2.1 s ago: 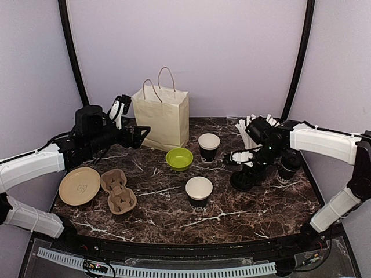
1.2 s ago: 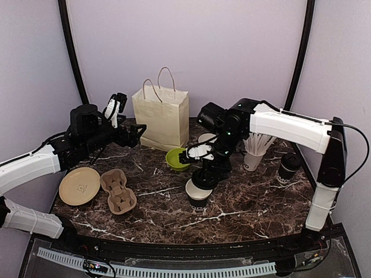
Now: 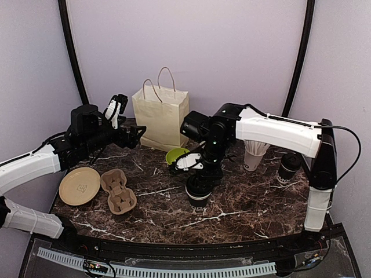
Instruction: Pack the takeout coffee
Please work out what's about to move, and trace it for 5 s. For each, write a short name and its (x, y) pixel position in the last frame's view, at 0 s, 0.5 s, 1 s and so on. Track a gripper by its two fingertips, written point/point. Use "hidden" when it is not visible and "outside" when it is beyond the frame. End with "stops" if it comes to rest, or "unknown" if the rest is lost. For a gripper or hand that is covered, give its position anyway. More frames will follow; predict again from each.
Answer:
robot's left gripper: (125, 119)/(145, 128) (125, 119)/(145, 129) (126, 119)/(145, 129) (126, 120)/(146, 130) (127, 120)/(146, 130) (127, 120)/(146, 130) (127, 120)/(147, 130) (132, 125)/(150, 135) (148, 133)/(161, 137) (172, 164)/(180, 162) (181, 171)/(185, 169)
robot's right gripper: (202, 191)/(199, 174) (202, 193)/(199, 176) (202, 193)/(199, 176) (202, 193)/(199, 175) (202, 193)/(199, 175) (202, 194)/(199, 176) (201, 194)/(198, 175) (202, 194)/(198, 173) (213, 175)/(213, 150) (224, 197)/(226, 190) (214, 193)/(215, 192)

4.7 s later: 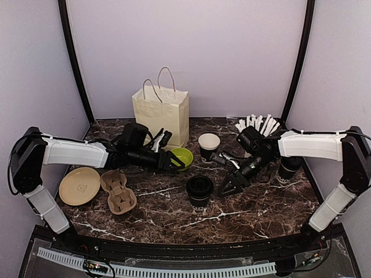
robot's left gripper: (177, 168)/(183, 166) (182, 173)/(186, 171) (185, 178)/(190, 176) (186, 178)/(190, 178) (186, 176)/(189, 177) (185, 173)/(190, 174) (186, 162)/(193, 163) (171, 177)/(181, 177) (177, 191)/(187, 191) (180, 193)/(190, 193) (182, 193)/(192, 193)
robot's right gripper: (219, 195)/(220, 191) (214, 191)/(215, 190) (212, 190)/(214, 189) (211, 191)/(212, 191) (210, 192)/(212, 193) (209, 190)/(212, 189) (212, 193)/(215, 190) (212, 172)/(214, 169) (208, 172)/(212, 170) (207, 172)/(210, 171) (206, 175)/(209, 174)

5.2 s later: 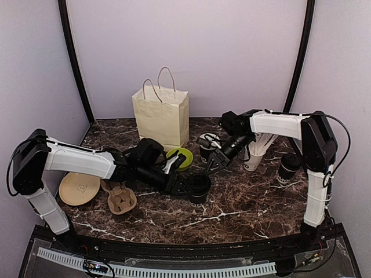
black plastic lid: (198, 184) (199, 184) (197, 183) (196, 183) (196, 183) (196, 183) (196, 183) (196, 183) (195, 183) (194, 182) (185, 173)
black paper coffee cup: (198, 191) (198, 191) (197, 190) (195, 190) (195, 190) (195, 190) (195, 190) (195, 190) (195, 193) (194, 196) (187, 183)
robot's left gripper: (182, 193)/(191, 193) (184, 195)/(191, 195) (178, 186)/(189, 189) (176, 170)/(187, 173) (178, 163)/(186, 164) (184, 168)/(190, 168) (185, 174)/(190, 174) (184, 174)/(189, 174) (185, 174)/(189, 174) (189, 153)/(196, 154) (177, 141)/(186, 143)
robot's right gripper: (205, 175)/(208, 174) (205, 177)/(209, 177) (206, 175)/(209, 173) (210, 167)/(214, 162) (205, 177)/(206, 168) (198, 188)/(198, 186) (200, 193)/(200, 192) (200, 192)/(199, 192) (197, 193)/(197, 192) (197, 191)/(195, 184) (198, 192)/(197, 185)

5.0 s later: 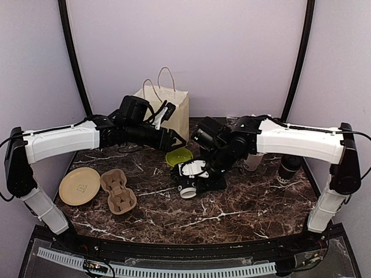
black plastic lid: (184, 173) (174, 175) (170, 175) (171, 173) (179, 175) (185, 171) (187, 171) (190, 171) (194, 171) (213, 175) (248, 177)
black paper coffee cup: (186, 182) (178, 186) (173, 185) (172, 183) (176, 186) (179, 184) (181, 184) (184, 184) (188, 183) (209, 185) (245, 186)
robot's left gripper: (176, 142)/(185, 144) (166, 184)/(184, 185) (159, 190)/(180, 186) (162, 188)/(181, 185) (167, 185)/(181, 191) (175, 183)/(181, 198) (177, 184)/(183, 199) (176, 184)/(182, 199) (174, 180)/(183, 198) (170, 165)/(182, 186) (163, 141)/(179, 161)
robot's right gripper: (198, 192)/(197, 186) (214, 164)/(216, 154) (213, 167)/(215, 157) (211, 169)/(213, 160) (207, 162)/(208, 151) (202, 168)/(200, 157) (193, 173)/(190, 165) (190, 176)/(189, 168) (189, 177)/(189, 170) (211, 173)/(213, 164) (250, 185)/(254, 172)

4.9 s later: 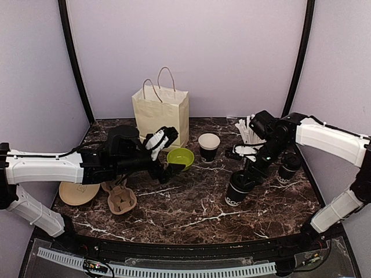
black plastic lid: (242, 180) (266, 169) (279, 170) (276, 167) stops
black paper coffee cup: (238, 189) (263, 176) (276, 177) (274, 175) stops
robot's left gripper: (168, 144)/(183, 165) (160, 139)/(176, 159) (158, 138)/(174, 157) (157, 137)/(173, 156) (157, 137)/(173, 156) (151, 121)/(170, 138) (134, 83)/(154, 89) (121, 71)/(134, 70) (132, 96)/(144, 94) (136, 93)/(142, 92) (138, 93)/(139, 92)
robot's right gripper: (242, 186)/(245, 173) (265, 175)/(271, 161) (276, 176)/(283, 164) (273, 173)/(281, 161) (270, 172)/(280, 158) (270, 162)/(280, 148) (261, 160)/(264, 149) (245, 157)/(246, 146) stops

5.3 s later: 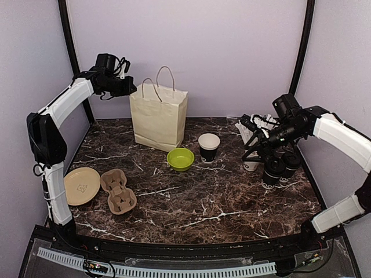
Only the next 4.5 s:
cream paper bag with handles: (159, 116) (143, 114) (145, 112) (173, 128) (196, 159) (203, 162) (202, 161) (204, 155) (205, 151) (207, 155)
robot's left gripper: (136, 90)/(136, 90) (127, 92)/(127, 92) (124, 69)/(124, 68) (152, 92)/(152, 92) (182, 117)/(182, 117) (188, 132)/(189, 131) (182, 132)/(186, 124) (169, 127)/(175, 120) (164, 126)/(172, 120) (155, 119)/(170, 113)
robot's right gripper: (243, 159)/(245, 148) (243, 159)/(246, 148) (245, 152)/(248, 142) (252, 141)/(257, 131) (254, 138)/(259, 129) (254, 138)/(259, 128) (233, 132)/(234, 113) (209, 120)/(216, 110) (214, 117)/(223, 101) (214, 112)/(215, 110)

